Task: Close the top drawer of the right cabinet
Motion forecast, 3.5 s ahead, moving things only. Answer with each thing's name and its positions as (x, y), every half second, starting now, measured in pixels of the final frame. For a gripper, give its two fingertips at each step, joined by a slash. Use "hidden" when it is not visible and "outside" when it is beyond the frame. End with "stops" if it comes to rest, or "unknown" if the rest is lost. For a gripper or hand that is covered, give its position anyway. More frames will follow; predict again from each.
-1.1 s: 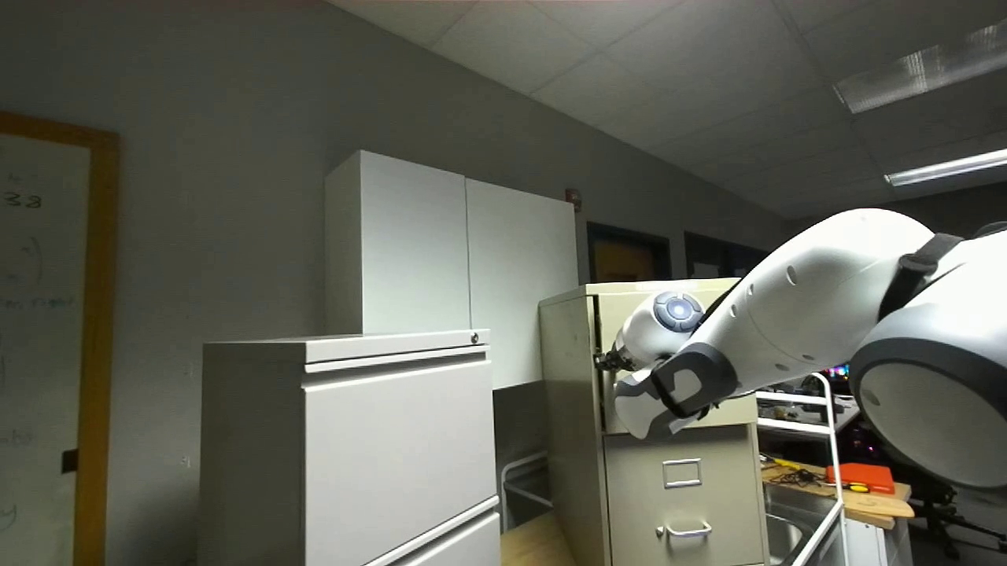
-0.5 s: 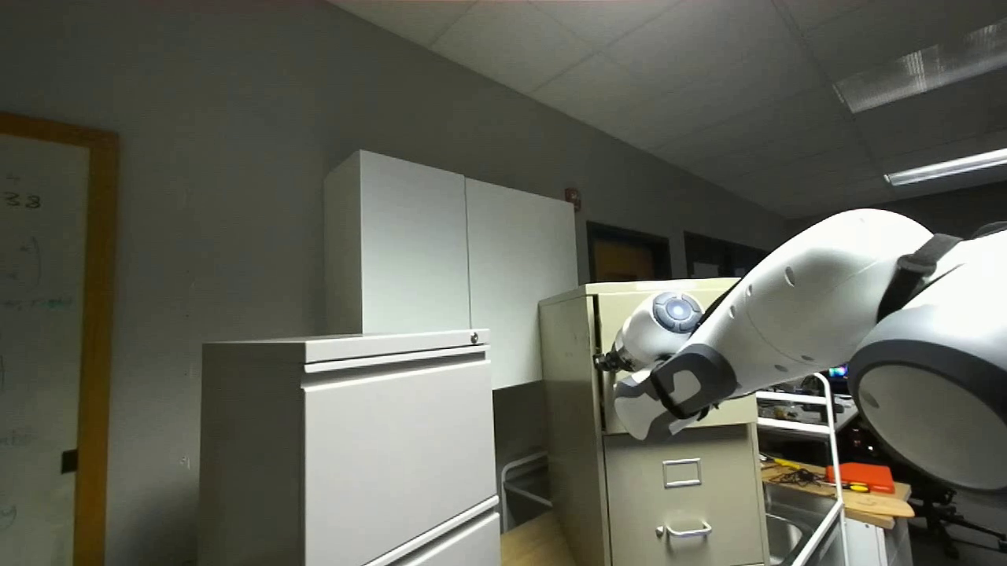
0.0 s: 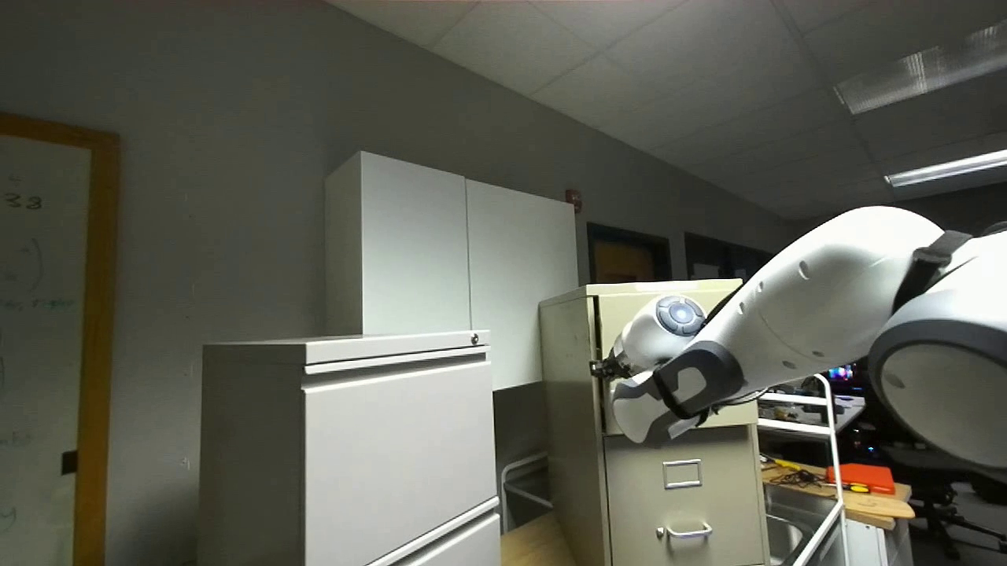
gripper: (611, 375)/(611, 375) (555, 412)/(554, 412) (619, 379)/(618, 379) (682, 352)/(682, 352) (660, 343)/(660, 343) (622, 355)/(622, 355) stops

